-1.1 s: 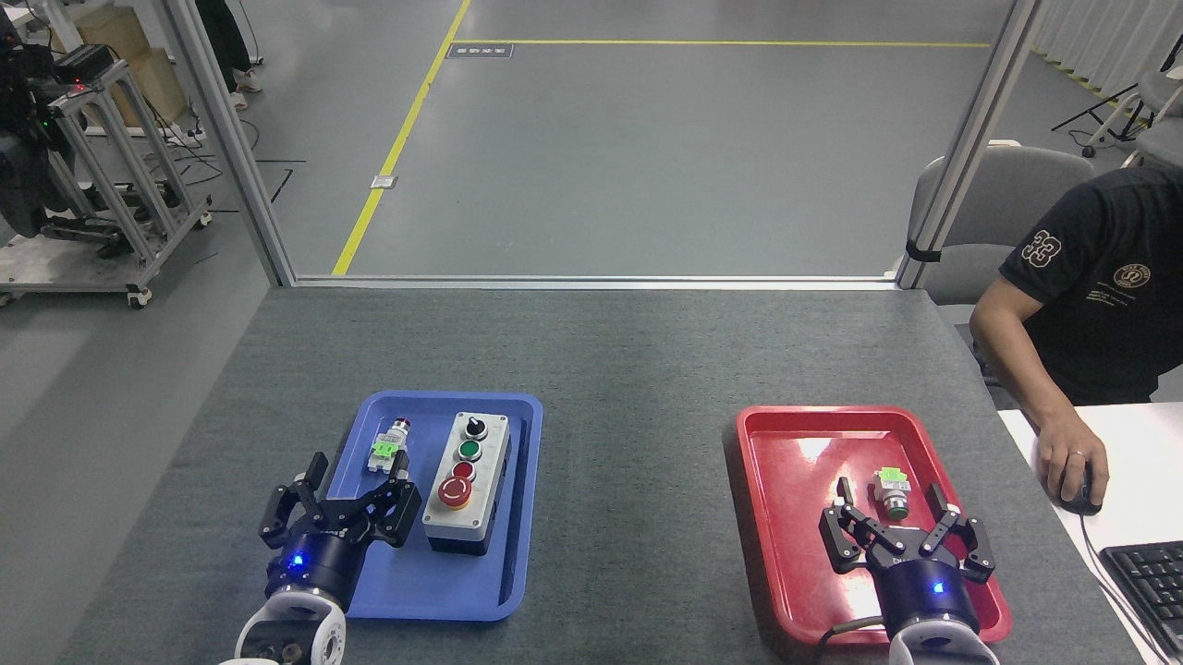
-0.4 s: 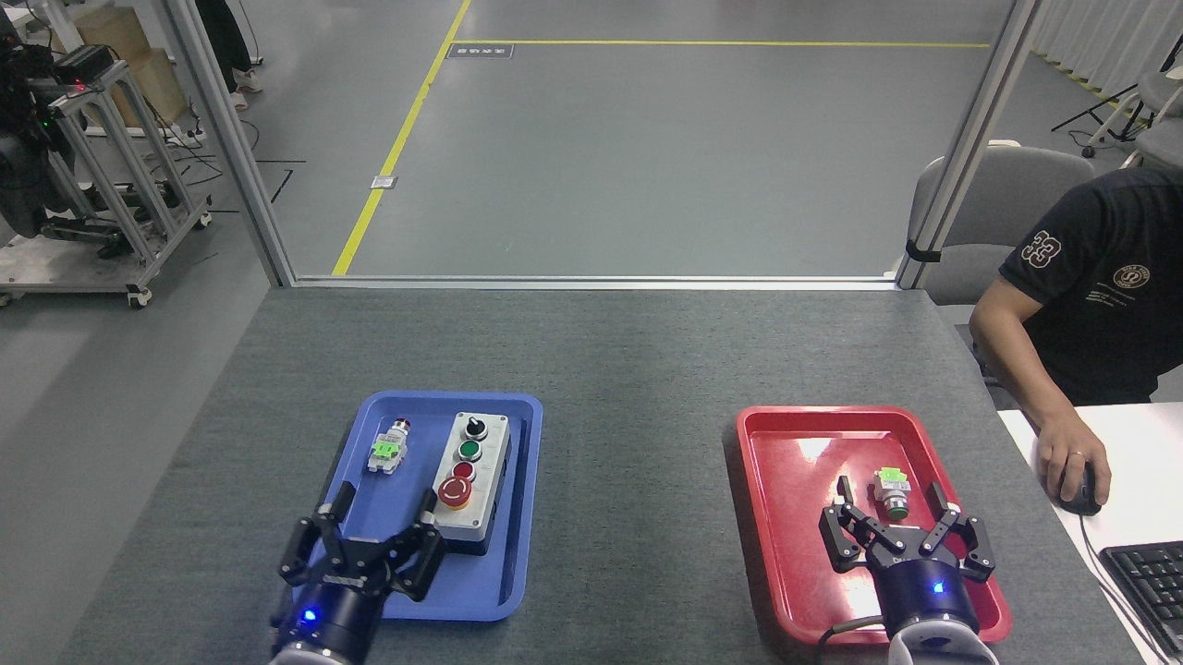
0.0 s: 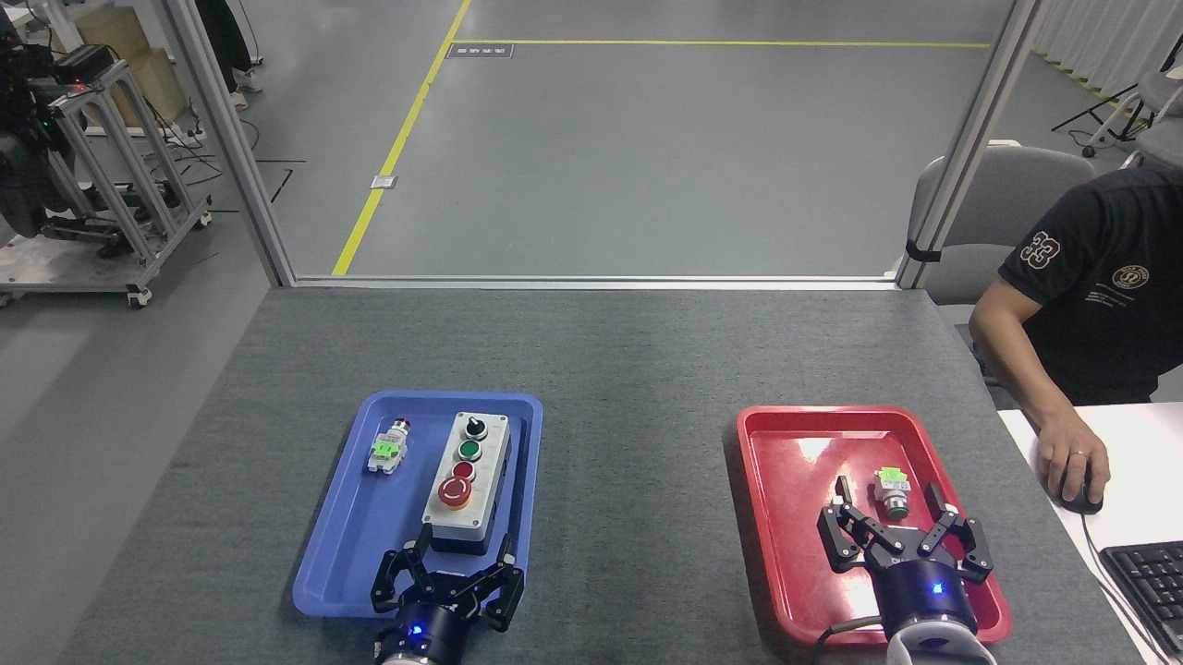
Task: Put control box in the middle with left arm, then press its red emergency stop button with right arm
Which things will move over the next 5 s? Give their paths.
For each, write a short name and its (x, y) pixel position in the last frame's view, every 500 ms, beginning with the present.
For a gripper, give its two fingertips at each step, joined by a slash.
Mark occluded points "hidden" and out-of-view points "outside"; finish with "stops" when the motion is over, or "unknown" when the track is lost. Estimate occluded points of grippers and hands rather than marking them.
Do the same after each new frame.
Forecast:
grey control box with buttons: (468, 482) (471, 475) (470, 475) (463, 472) (488, 452) (574, 439) (640, 489) (638, 500) stops
robot's left gripper: (428, 526)/(500, 534) (426, 499)/(495, 506) (417, 491)/(483, 499) (434, 480)/(466, 483) (444, 452)/(444, 452) (580, 454)/(580, 454) (616, 495)/(648, 512) (523, 511)/(588, 540) (248, 446)/(322, 451) (207, 414)/(283, 405) (218, 441)/(292, 430)
robot's right gripper: (924, 488)/(842, 484) (923, 487)/(842, 482) (924, 487)/(842, 482) (924, 488)/(843, 483) (926, 488)/(844, 482) (930, 487)/(848, 482) (938, 480)/(856, 477) (919, 464)/(888, 463) (744, 434)/(744, 434) (611, 449)/(611, 449) (591, 481)/(591, 481)

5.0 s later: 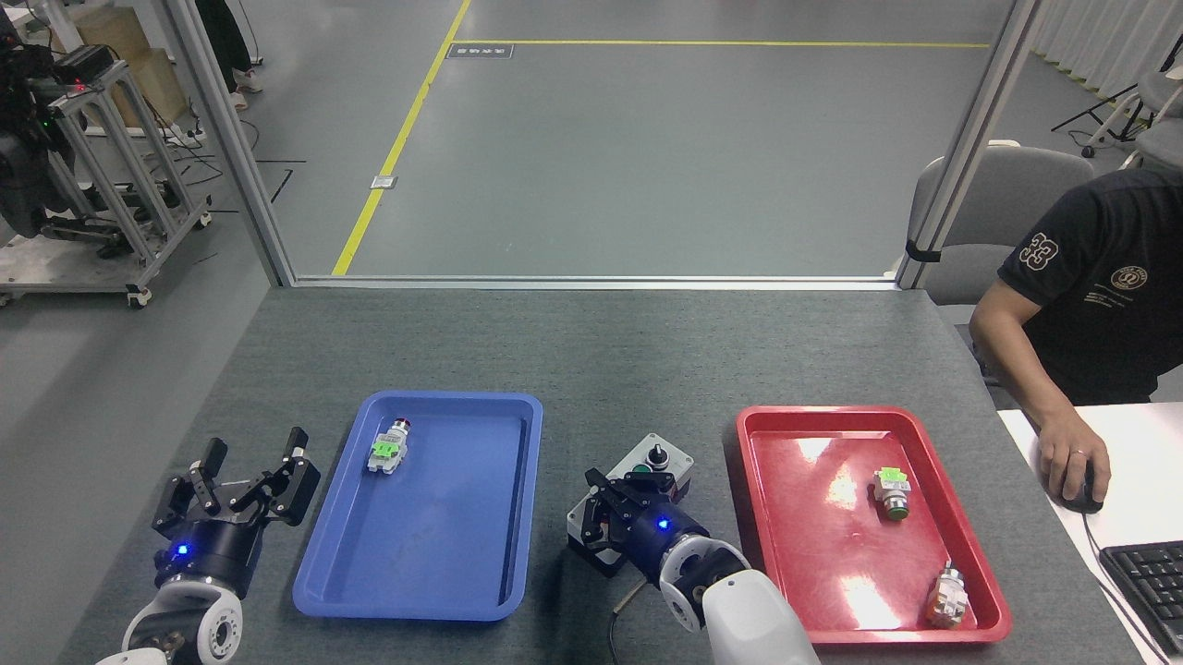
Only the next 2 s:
robot's left gripper: (219, 441)/(293, 430) (288, 449)/(353, 436) (282, 452)/(347, 439) (275, 469)/(340, 454) (292, 477)/(357, 464)
robot's right gripper: (591, 483)/(591, 483) (628, 455)/(569, 490) (811, 461)/(744, 470) (900, 499)/(820, 503) (928, 433)/(847, 426)

